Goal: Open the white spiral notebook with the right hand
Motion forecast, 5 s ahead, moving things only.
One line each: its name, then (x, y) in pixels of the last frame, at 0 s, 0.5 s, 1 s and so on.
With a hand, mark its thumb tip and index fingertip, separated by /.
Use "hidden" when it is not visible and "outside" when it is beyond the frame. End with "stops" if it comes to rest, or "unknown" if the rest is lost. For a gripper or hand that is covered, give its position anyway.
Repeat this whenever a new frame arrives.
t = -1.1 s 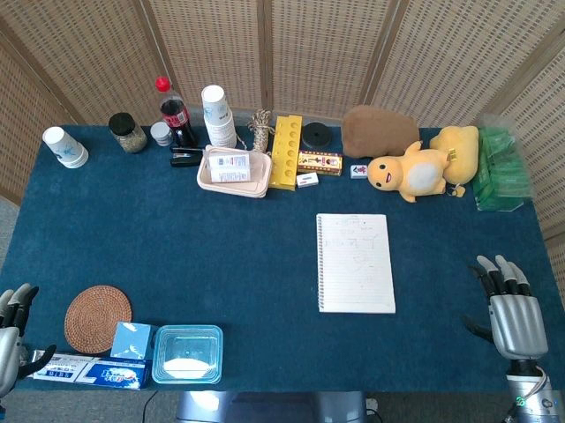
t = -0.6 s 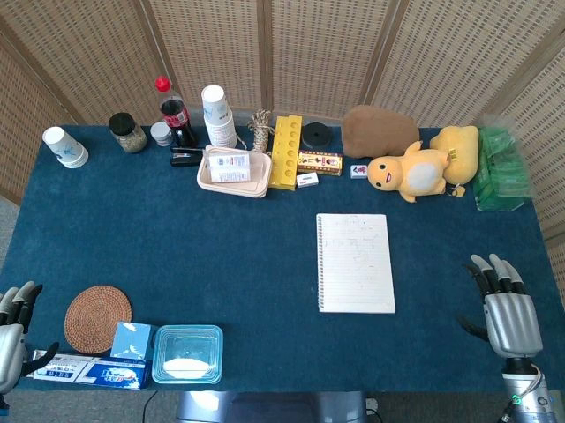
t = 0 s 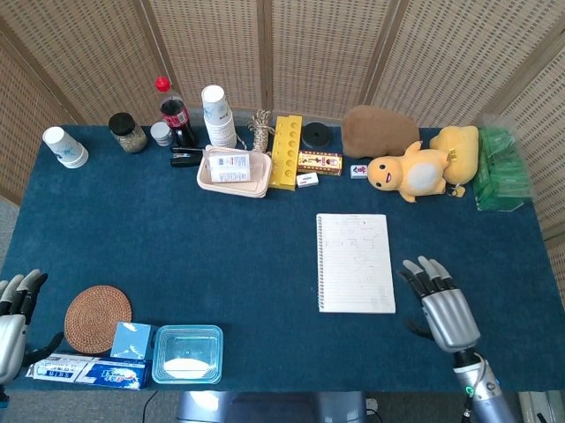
white spiral notebook: (355, 263) (355, 263) (355, 263) (355, 263) (355, 263) (354, 263) (349, 259) (339, 252) (329, 242) (321, 234) (317, 232)
left robot hand: (62, 334)/(47, 274) (69, 327)/(57, 267) (69, 328)/(56, 268) (68, 330)/(54, 270) (66, 331)/(53, 271) (64, 332)/(50, 272) (63, 332)/(48, 272) (63, 332)/(47, 272) (62, 333)/(46, 273) (60, 334)/(42, 274) (57, 336)/(37, 276)
right robot hand: (407, 323)/(399, 271) (386, 323)/(366, 271) (387, 318)/(369, 271) (393, 318)/(377, 270) (396, 317)/(383, 270) (395, 315)/(382, 268) (389, 310)/(378, 263) (378, 301)/(373, 253) (365, 288)/(371, 237) (342, 277)/(353, 221) (303, 273)/(311, 211)

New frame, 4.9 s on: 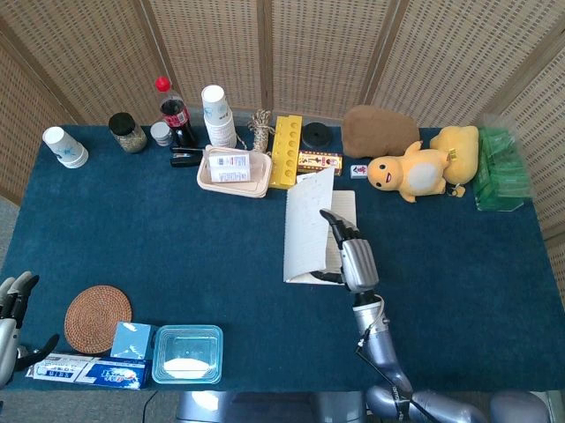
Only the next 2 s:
white spiral notebook: (319, 232) (310, 232) (289, 231) stops
left robot hand: (57, 336)/(38, 276) (54, 338)/(34, 278) (53, 339)/(33, 280) (48, 344)/(29, 286) (49, 345)/(31, 287)
right robot hand: (312, 273)/(320, 211) (268, 273)/(272, 210) (255, 280)/(254, 211) (307, 284)/(305, 216) (350, 294)/(343, 226)

